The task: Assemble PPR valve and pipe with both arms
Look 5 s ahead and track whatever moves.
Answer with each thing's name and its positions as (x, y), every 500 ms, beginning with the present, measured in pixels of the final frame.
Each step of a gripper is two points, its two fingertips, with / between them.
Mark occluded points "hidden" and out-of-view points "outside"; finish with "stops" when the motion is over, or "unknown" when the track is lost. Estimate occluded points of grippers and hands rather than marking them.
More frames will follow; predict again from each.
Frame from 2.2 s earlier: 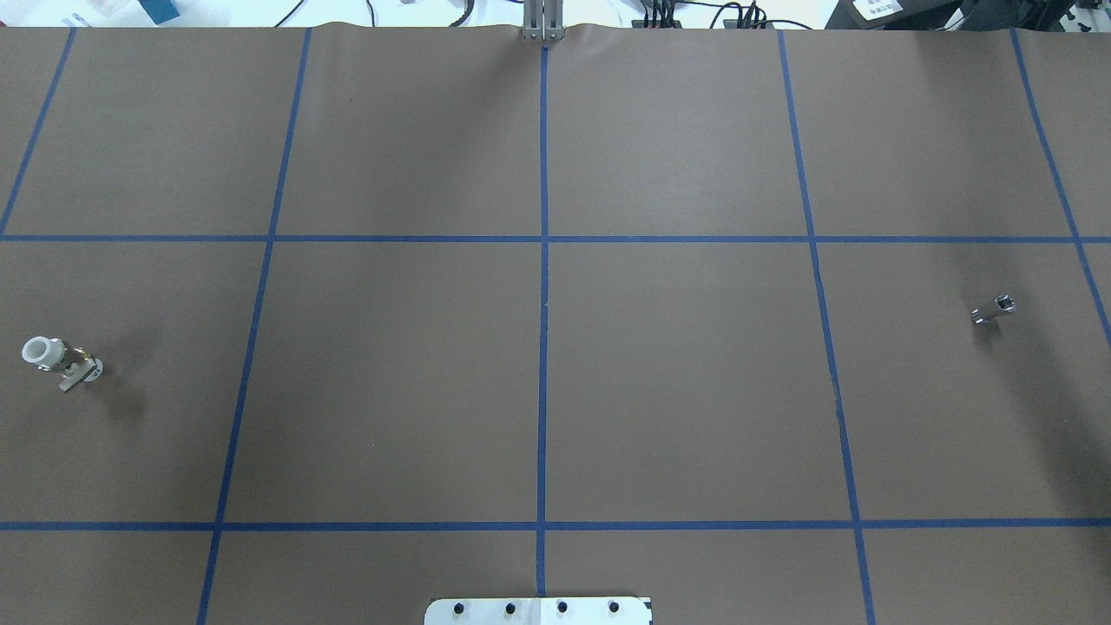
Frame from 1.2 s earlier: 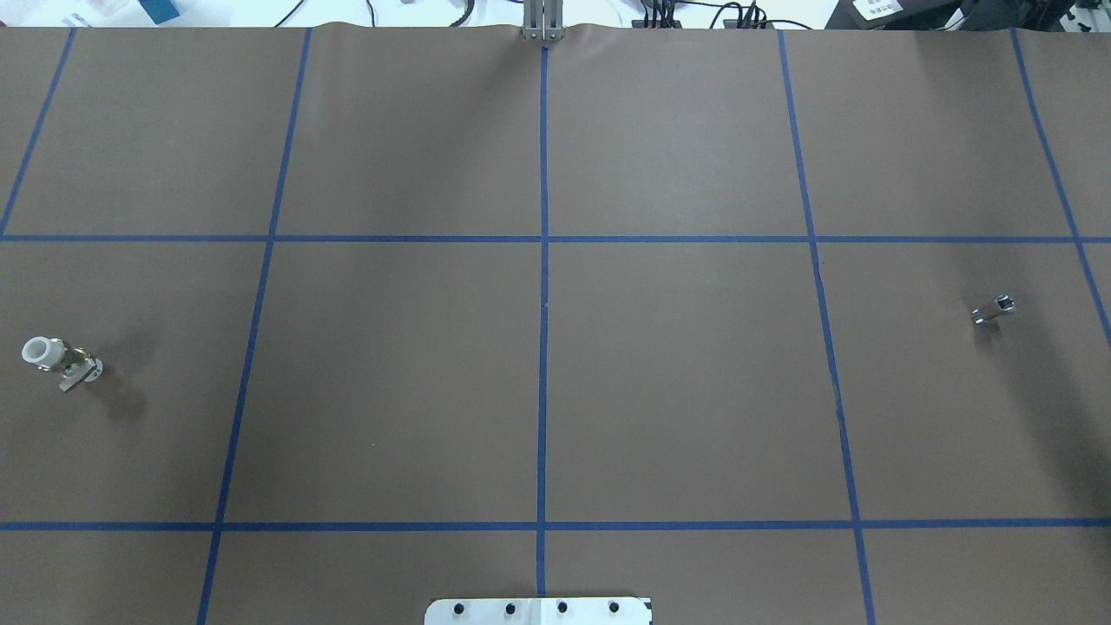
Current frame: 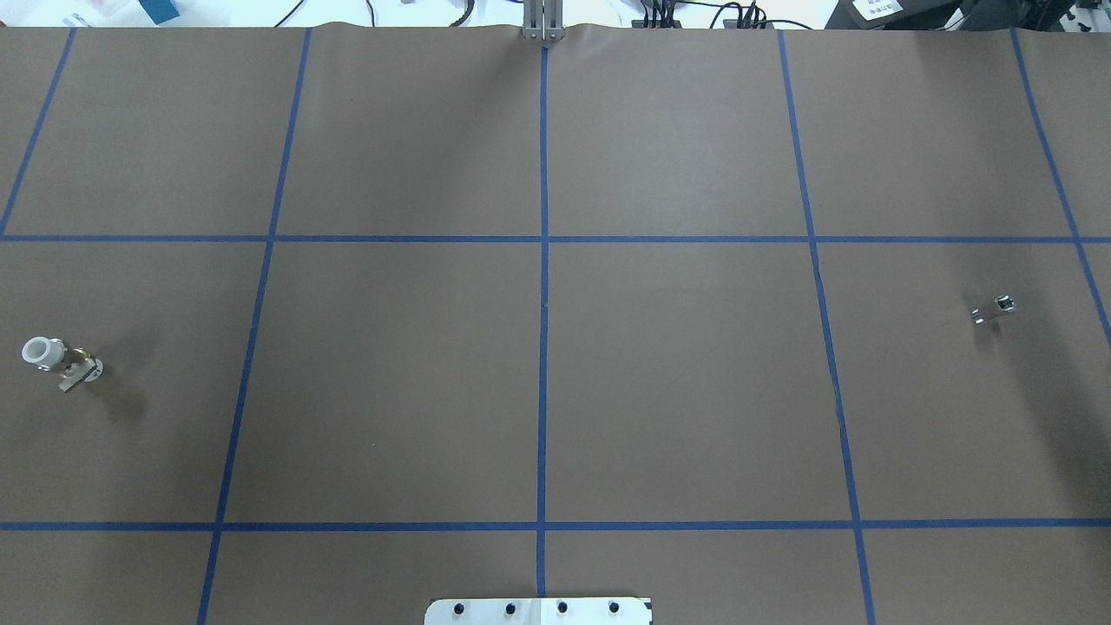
white PPR valve with handle: (63, 361) (63, 361) (63, 361) (63, 361) (63, 361) (75, 357) (172, 305) (331, 263) (493, 262) (543, 276) (552, 284)
robot's left gripper: outside outside/(22, 302) outside/(63, 322) (8, 339)/(71, 347) (17, 353)/(70, 359) (44, 348)/(69, 352) (125, 290)/(149, 291) (333, 243)/(360, 240) (481, 254)/(508, 251) (530, 267)/(556, 264) (535, 275)/(561, 272)

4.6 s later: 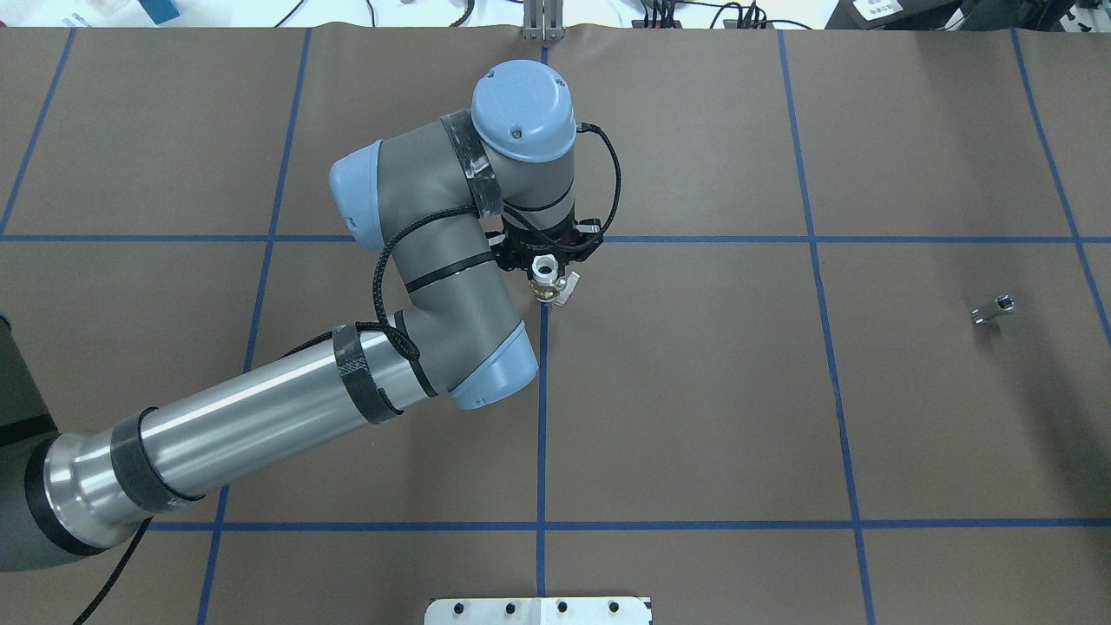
robot's left gripper: (532, 270)/(558, 267) (535, 275)/(561, 272) (536, 276)/(562, 273) (535, 276)/(560, 274) (532, 276)/(558, 274) (524, 277)/(564, 272) (511, 274)/(563, 268) (408, 281)/(463, 273) (374, 278)/(430, 269) stops
robot's right gripper: outside outside outside outside outside outside outside (1098, 277)/outside (1012, 302)/(1073, 291) (969, 298)/(1028, 298) (971, 300)/(1020, 301)

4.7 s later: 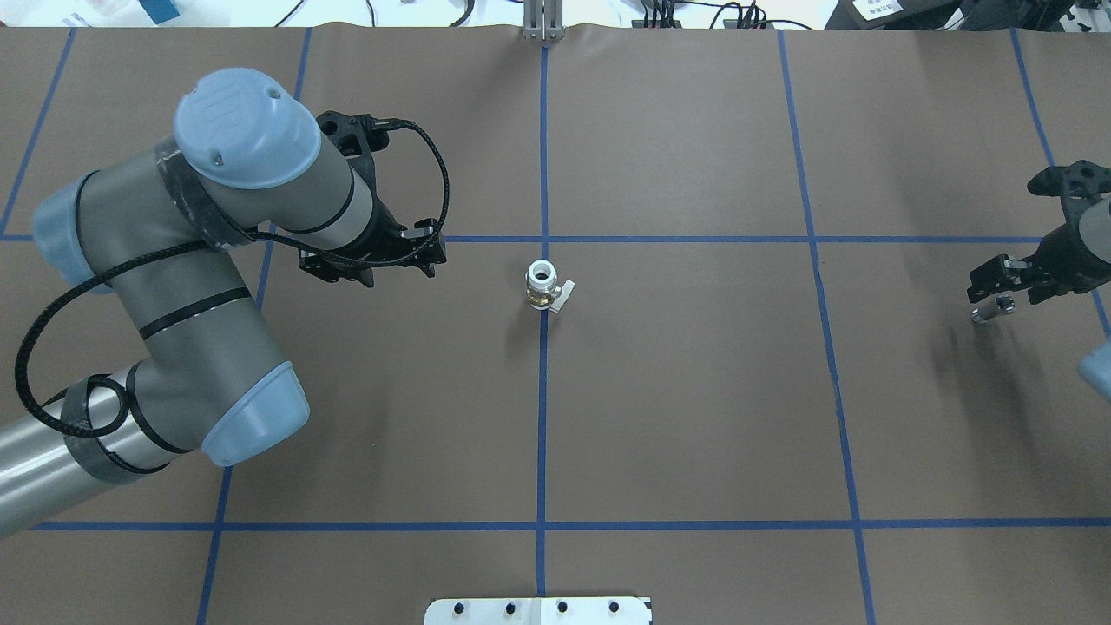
small chrome pipe fitting: (993, 311) (993, 311) (986, 305) (923, 249) (817, 217) (664, 211) (563, 221) (550, 236) (549, 244) (547, 252) (545, 259)
robot's left gripper: (374, 277)/(429, 268) (375, 278)/(431, 268) (376, 278)/(432, 269) (366, 274)/(422, 265) (286, 273)/(342, 274) (200, 254)/(256, 265) (140, 224)/(193, 239) (99, 205)/(155, 223) stops
robot's right gripper: (968, 299)/(1026, 299) (979, 302)/(1010, 302) (985, 302)/(1003, 302) (942, 262)/(960, 263) (804, 186)/(824, 189) (637, 186)/(657, 193) (544, 210)/(564, 218) (535, 230)/(555, 237) (532, 244)/(552, 250) (530, 252)/(550, 258) (533, 253)/(552, 260)

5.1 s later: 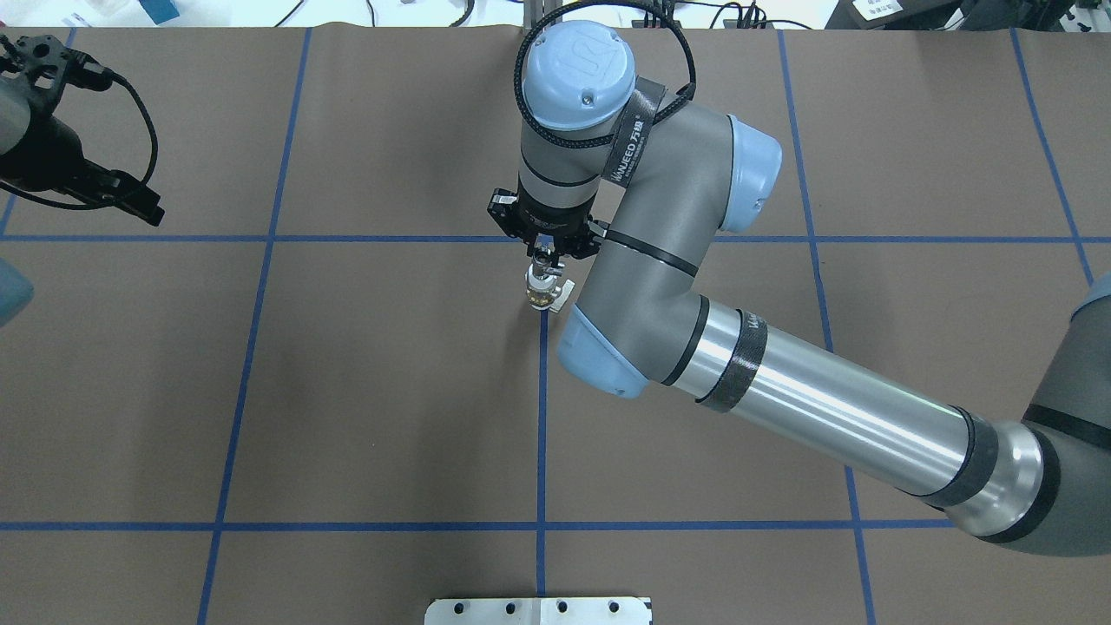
robot's left gripper: (101, 200)/(159, 218) (101, 200)/(159, 218) (101, 200)/(158, 217) (101, 200)/(158, 217) (101, 200)/(158, 217) (101, 200)/(158, 217) (100, 200)/(157, 217) (99, 200)/(157, 217) (99, 199)/(156, 217) (97, 198)/(154, 216) (71, 187)/(133, 204)
robot's right gripper: (533, 253)/(553, 260) (533, 254)/(553, 260) (534, 257)/(554, 263) (536, 258)/(556, 264) (537, 259)/(556, 265) (537, 261)/(556, 266) (534, 260)/(559, 267) (531, 258)/(561, 267) (523, 254)/(562, 266) (525, 245)/(567, 258) (641, 220)/(713, 242)

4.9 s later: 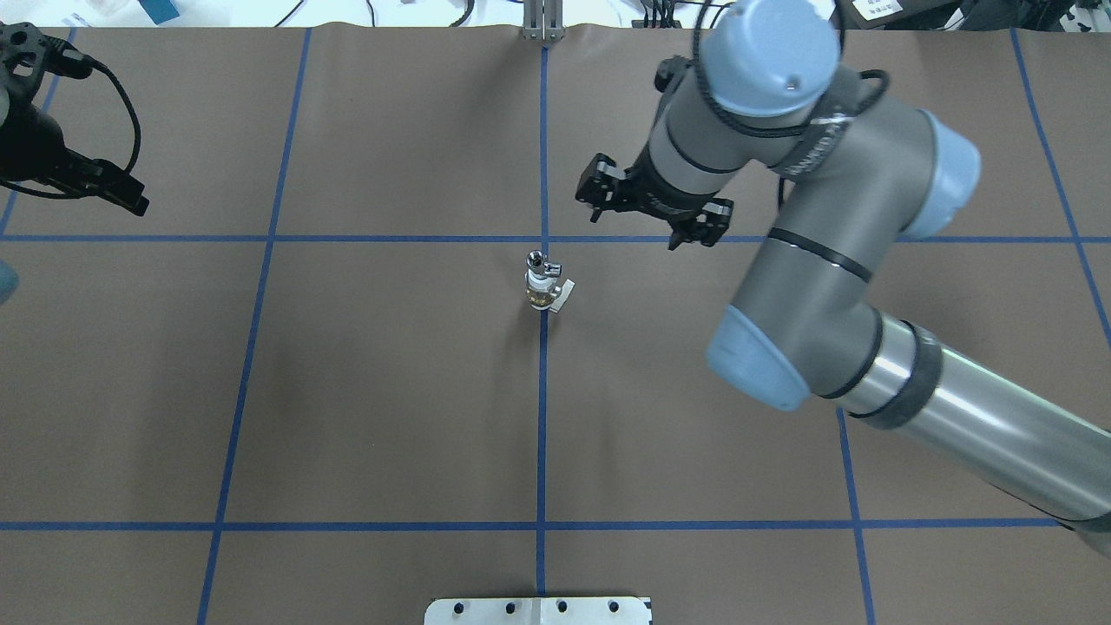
robot's left gripper: (83, 191)/(142, 208) (4, 176)/(69, 195) outside outside outside outside outside outside stops
robot's right gripper: (600, 222)/(664, 244) (784, 214)/(857, 224) (1016, 203)/(1088, 202) outside outside outside outside outside outside stops

